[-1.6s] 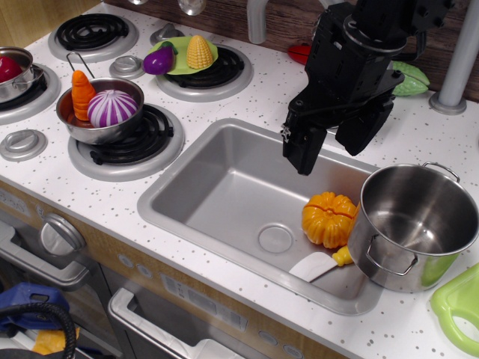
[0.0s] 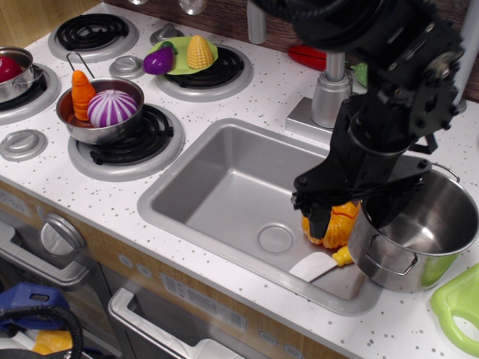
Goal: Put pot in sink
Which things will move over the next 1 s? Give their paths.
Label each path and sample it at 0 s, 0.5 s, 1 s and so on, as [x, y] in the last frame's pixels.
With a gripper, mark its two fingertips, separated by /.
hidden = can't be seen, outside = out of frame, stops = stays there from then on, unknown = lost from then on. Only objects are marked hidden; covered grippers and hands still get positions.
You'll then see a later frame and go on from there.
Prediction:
large steel pot: [413, 227] [396, 219] [350, 198]
black robot gripper: [317, 236]/[377, 227] [312, 235]/[352, 223] [290, 199]/[313, 191]

